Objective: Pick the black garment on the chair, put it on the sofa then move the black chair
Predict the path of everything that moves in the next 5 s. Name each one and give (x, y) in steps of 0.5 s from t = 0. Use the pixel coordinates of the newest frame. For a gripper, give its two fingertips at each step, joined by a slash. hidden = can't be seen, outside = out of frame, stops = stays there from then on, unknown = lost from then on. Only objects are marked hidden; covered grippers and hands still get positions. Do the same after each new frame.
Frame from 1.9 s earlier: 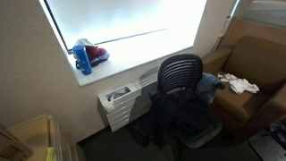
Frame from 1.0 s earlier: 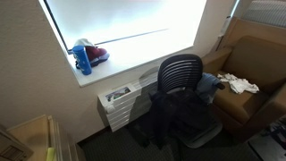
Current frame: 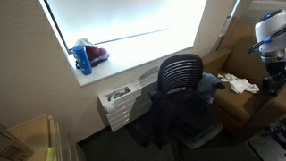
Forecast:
gripper: outside/(273, 94) (252, 91)/(236, 95) (237, 105)/(222, 109) (232, 103)/(217, 106) (210, 104)/(197, 104) (208, 103)/(196, 101) (207, 107)/(197, 102) (207, 109)/(196, 104) (206, 112)/(197, 107) (205, 112)/(197, 107) (202, 111)/(199, 108)

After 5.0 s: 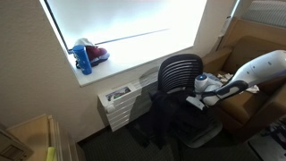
black garment: (178, 113) (177, 112) (176, 112) (179, 107) (183, 101) (186, 98) (197, 85) (208, 75) (216, 68) (225, 61) (240, 56)
gripper: (202, 111)/(199, 108) (201, 109)/(200, 109) (196, 92)/(195, 91) (199, 73)/(199, 72) (213, 59)/(212, 58) (214, 60)/(214, 59) (229, 34)/(229, 33) (257, 14)/(258, 13) (258, 12)/(259, 11) outside outside

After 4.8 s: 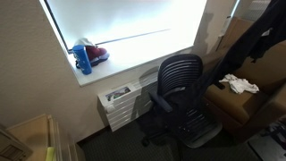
black garment: (235, 56) (248, 54) (251, 60) (256, 76) (258, 84) (261, 93) (264, 93) (264, 87) (261, 85) (257, 87) (256, 89)

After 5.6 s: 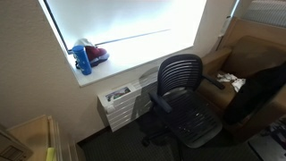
gripper: outside outside outside (266, 64)/(276, 69) (263, 64)/(273, 70) (245, 68)/(253, 74) (243, 70)/(251, 76) (241, 74)/(246, 82) (239, 76)/(244, 84) (238, 83)/(243, 91) (240, 68)/(242, 76)

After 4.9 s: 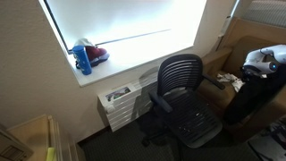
gripper: (238, 72)/(241, 80) (242, 67)/(243, 75) (240, 76)/(240, 85) (240, 79)/(240, 87) (242, 85)/(241, 92) (253, 82)/(251, 90) (253, 82)/(251, 90) (250, 86)/(249, 94) (242, 83)/(242, 92) (227, 80)/(230, 88) (235, 59)/(236, 68)

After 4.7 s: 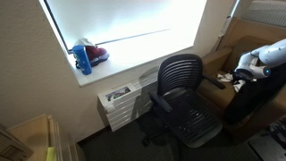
gripper: (228, 74)/(230, 83) (240, 58)/(243, 67) (262, 63)/(269, 71) (256, 68)/(264, 75) (236, 78)/(246, 82) (232, 83)/(243, 86) (229, 85)/(238, 85) (227, 84)/(235, 83) (225, 84)/(232, 81) (220, 82)/(225, 78) (218, 84)/(223, 80)

